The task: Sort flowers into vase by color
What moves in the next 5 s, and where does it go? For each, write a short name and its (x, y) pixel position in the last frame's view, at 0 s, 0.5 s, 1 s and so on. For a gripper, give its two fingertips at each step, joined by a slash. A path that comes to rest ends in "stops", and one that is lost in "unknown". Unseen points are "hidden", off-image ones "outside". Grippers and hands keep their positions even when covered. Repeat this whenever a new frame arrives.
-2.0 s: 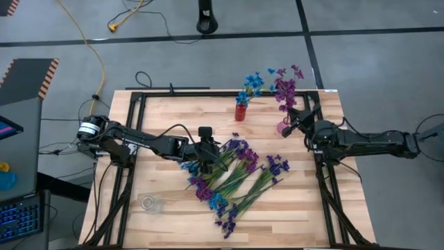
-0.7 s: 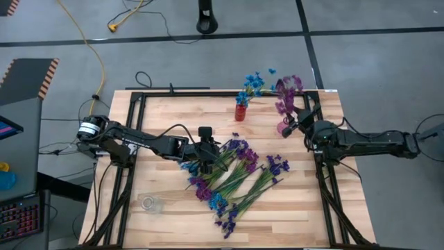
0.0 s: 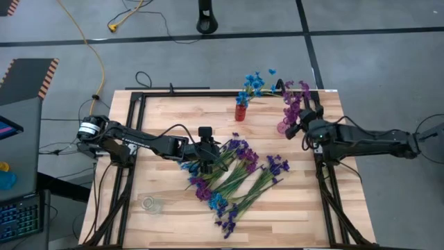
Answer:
blue flower bunch: (200, 161) (200, 161) (200, 161) (200, 161) (200, 161) (200, 161) (200, 161) (199, 160) (197, 157) (196, 155) (195, 151)
robot's left gripper: (220, 143)/(220, 151) (220, 143)/(220, 151) (219, 143)/(219, 151) (219, 143)/(219, 151) (218, 143)/(219, 151) (211, 146)/(213, 153) (208, 148)/(211, 155) (205, 152)/(207, 158) (202, 151)/(204, 155) (202, 150)/(202, 150) (200, 144)/(200, 144)
robot's right gripper: (286, 113)/(293, 108) (285, 123)/(291, 116) (283, 127)/(289, 120) (282, 135)/(286, 127) (282, 146)/(284, 137) (275, 153)/(278, 143) (268, 157)/(271, 148) (264, 160)/(266, 150) stops

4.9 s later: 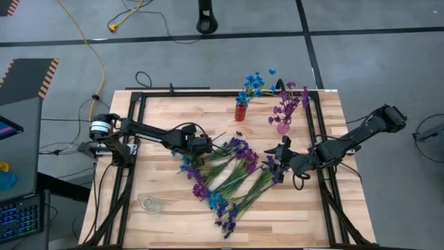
blue flower bunch: (195, 153) (197, 144) (198, 135) (197, 132) (191, 130) (185, 129) (179, 128) stops
magenta flower bunch: (208, 177) (206, 175) (202, 168) (199, 164) stops
robot's left gripper: (199, 145)/(199, 145) (200, 137)/(200, 137) (196, 125)/(196, 125) (202, 125)/(202, 125) (197, 126)/(197, 126) (187, 129)/(187, 129) (183, 127)/(183, 127) (185, 124)/(184, 126) (189, 115)/(189, 119) (199, 125)/(202, 127) (198, 134)/(201, 133)

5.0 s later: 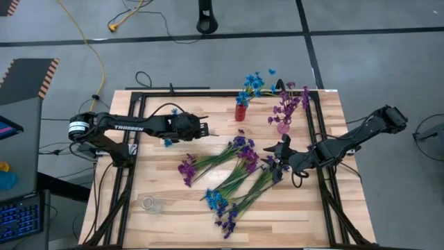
blue flower bunch: (181, 130) (181, 130) (181, 130) (181, 129) (181, 129) (179, 127) (177, 124) (179, 107) (182, 87) (190, 76) (206, 79)
robot's left gripper: (198, 134)/(201, 133) (193, 131)/(196, 129) (191, 129)/(195, 126) (194, 134)/(199, 129) (194, 132)/(199, 126) (189, 134)/(194, 128) (187, 135)/(190, 133) (188, 134)/(188, 134) (186, 113)/(186, 113) (205, 89)/(205, 89) (230, 91)/(230, 91)

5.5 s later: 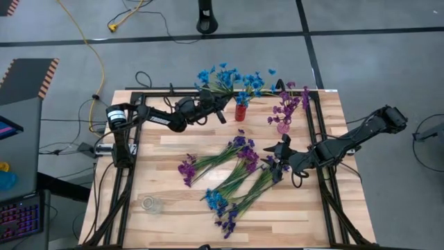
blue flower bunch: (221, 81) (224, 81) (227, 81) (232, 82) (234, 82) (234, 82) (237, 84) (239, 87) (237, 89) (234, 88) (232, 87)
red vase: (240, 112) (240, 112) (240, 112) (240, 112) (240, 111) (240, 110) (239, 110) (238, 111) (236, 112) (234, 110) (232, 109)
robot's left gripper: (233, 94)/(233, 94) (233, 95)/(233, 95) (237, 93)/(237, 93) (241, 95)/(241, 95) (243, 94)/(243, 94) (241, 92)/(241, 92) (241, 93)/(241, 93) (240, 97)/(240, 97) (237, 102)/(237, 102) (233, 99)/(233, 99) (232, 98)/(235, 102)

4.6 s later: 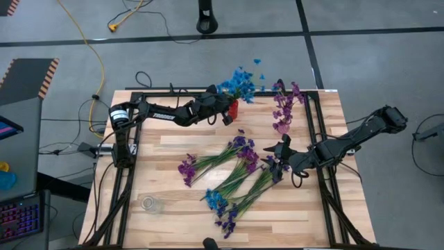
robot's left gripper: (233, 99)/(234, 100) (232, 97)/(235, 102) (229, 95)/(232, 101) (227, 93)/(231, 100) (223, 96)/(229, 105) (221, 97)/(226, 105) (212, 112)/(216, 121) (213, 134)/(216, 144) (215, 148)/(218, 157) (213, 155)/(216, 164) (214, 159)/(217, 169)

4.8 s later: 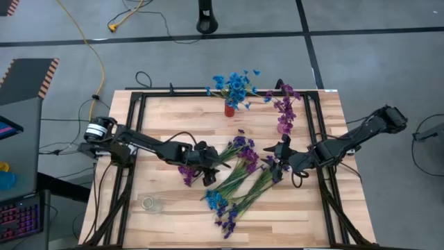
dark purple flower bunch: (228, 152) (228, 152) (229, 152) (229, 151) (230, 150) (233, 146) (235, 143) (231, 137) (217, 130) (203, 128) (188, 148)
robot's left gripper: (216, 160)/(219, 170) (211, 166)/(214, 175) (206, 164)/(210, 174) (206, 166)/(209, 175) (207, 160)/(210, 166) (209, 162)/(209, 162) (211, 159)/(211, 159) (211, 152)/(211, 152) (202, 144)/(202, 144) (185, 154)/(185, 154) (174, 172)/(174, 172)

